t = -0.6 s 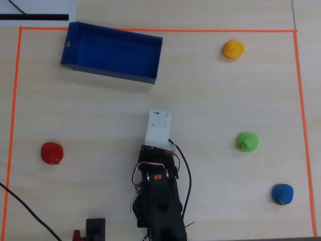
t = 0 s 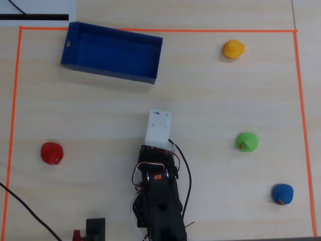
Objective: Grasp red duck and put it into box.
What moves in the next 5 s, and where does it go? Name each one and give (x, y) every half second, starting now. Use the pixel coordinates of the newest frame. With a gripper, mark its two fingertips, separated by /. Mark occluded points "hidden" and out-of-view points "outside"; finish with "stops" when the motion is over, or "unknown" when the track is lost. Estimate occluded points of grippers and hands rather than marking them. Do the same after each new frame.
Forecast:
gripper: (153, 148)/(153, 148) (153, 148)/(153, 148) (153, 148)/(153, 148) (153, 148)/(153, 148) (153, 148)/(153, 148) (153, 148)/(153, 148) (152, 149)/(151, 148) (158, 135)/(145, 131) (113, 131)/(86, 127) (75, 145)/(45, 144) (63, 160)/(34, 161)

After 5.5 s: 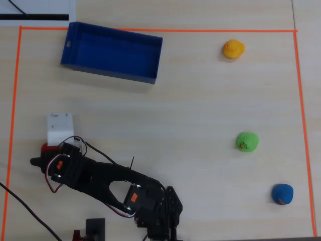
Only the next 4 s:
red duck: (52, 153) (52, 153) (73, 111) (104, 47) (108, 47) (104, 51) hidden (142, 61) (147, 63)
gripper: (63, 158)/(35, 159) (66, 154)/(48, 155) (69, 133)/(65, 132) (120, 43)/(117, 40) (111, 53)/(108, 51) (111, 51)/(102, 46) (126, 62)/(126, 62) (147, 133)/(147, 133) (155, 148)/(155, 148)

